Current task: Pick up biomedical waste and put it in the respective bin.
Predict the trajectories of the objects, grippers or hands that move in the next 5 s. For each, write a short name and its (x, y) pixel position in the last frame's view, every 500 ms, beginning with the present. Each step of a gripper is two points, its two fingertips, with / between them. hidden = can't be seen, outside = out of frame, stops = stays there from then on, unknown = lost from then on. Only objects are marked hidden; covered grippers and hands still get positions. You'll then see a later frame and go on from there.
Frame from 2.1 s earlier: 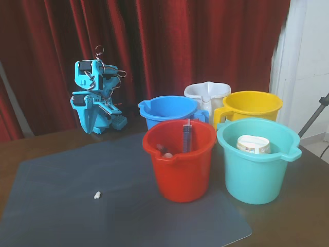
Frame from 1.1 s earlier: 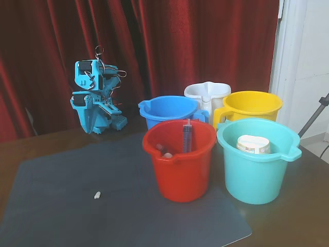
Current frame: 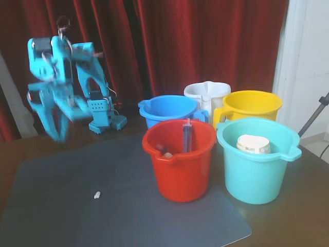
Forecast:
gripper: (64, 141)/(64, 141) (87, 186)/(86, 187) (92, 190)/(91, 190) (88, 172)/(86, 172) (91, 182)/(74, 185) (101, 184)/(84, 187) (103, 196)/(86, 198) (105, 202)/(87, 205) (105, 202)/(88, 205) (102, 202)/(102, 202) (93, 204)/(69, 209)

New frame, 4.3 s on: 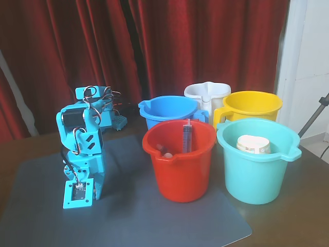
small white tooth-like piece: (94, 193) hidden hidden (90, 192) (90, 192) (90, 192) (90, 192) (90, 192) (92, 191) (90, 187) (85, 181)
gripper: (102, 202)/(101, 202) (98, 202)/(96, 203) (88, 205)/(63, 209) (79, 182)/(54, 185) (96, 182)/(93, 184) (95, 183)/(84, 191) (96, 185)/(83, 194) (98, 188)/(86, 197) (98, 190)/(87, 197) (98, 195)/(96, 197) (88, 181)/(85, 182)

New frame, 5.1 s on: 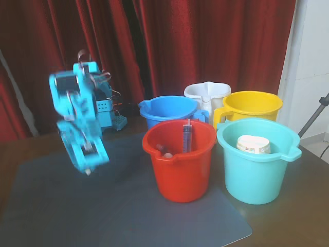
small white tooth-like piece: (88, 171) (147, 100) (235, 66) hidden hidden hidden hidden hidden hidden hidden hidden
gripper: (90, 174)/(87, 175) (136, 98)/(132, 99) (233, 65)/(231, 66) (255, 97)/(254, 98) (253, 95)/(252, 97) (248, 78)/(244, 85) (202, 12)/(202, 13) outside (87, 40)/(87, 40) (101, 101)/(100, 101) (104, 124)/(104, 124)

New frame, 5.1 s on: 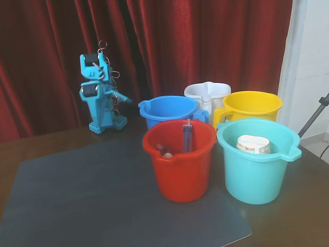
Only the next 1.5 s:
gripper: (101, 128)/(100, 128) (92, 135)/(91, 135) stops

